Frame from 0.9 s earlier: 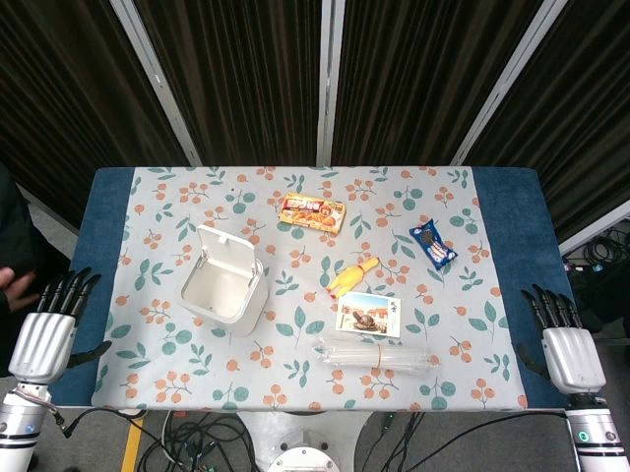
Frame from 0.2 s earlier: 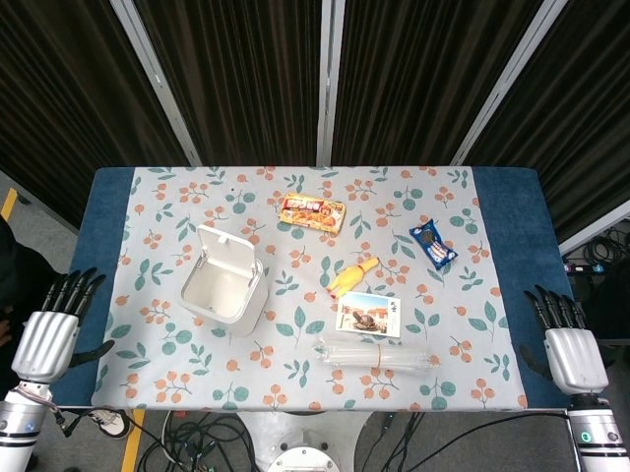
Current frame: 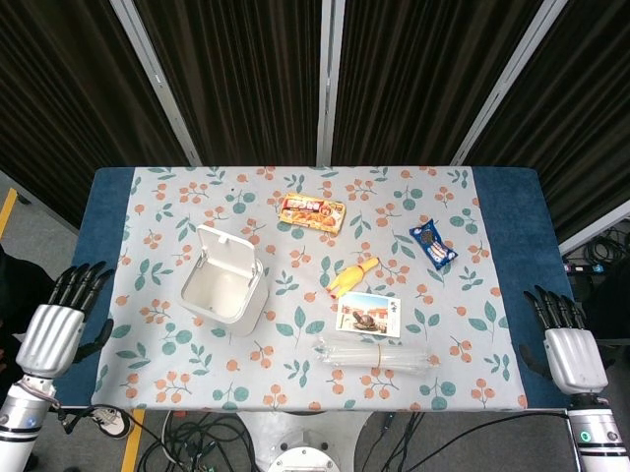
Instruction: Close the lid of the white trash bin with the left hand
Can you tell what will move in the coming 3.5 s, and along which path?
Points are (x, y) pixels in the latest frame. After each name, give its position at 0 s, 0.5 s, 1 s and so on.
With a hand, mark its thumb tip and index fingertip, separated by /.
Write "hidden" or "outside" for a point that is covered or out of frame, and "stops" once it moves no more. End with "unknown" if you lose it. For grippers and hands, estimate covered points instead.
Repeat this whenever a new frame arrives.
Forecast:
white trash bin lid: (227, 250) (227, 250) (227, 250) (225, 251) (221, 258) (221, 272) (222, 280) (225, 281)
left robot hand: (111, 319)/(114, 269) (171, 286)/(193, 243) (215, 263)/(250, 233) (217, 265)/(250, 239) (208, 275)/(239, 254) (199, 287)/(227, 270) (195, 295)/(221, 280) (197, 297)/(223, 282)

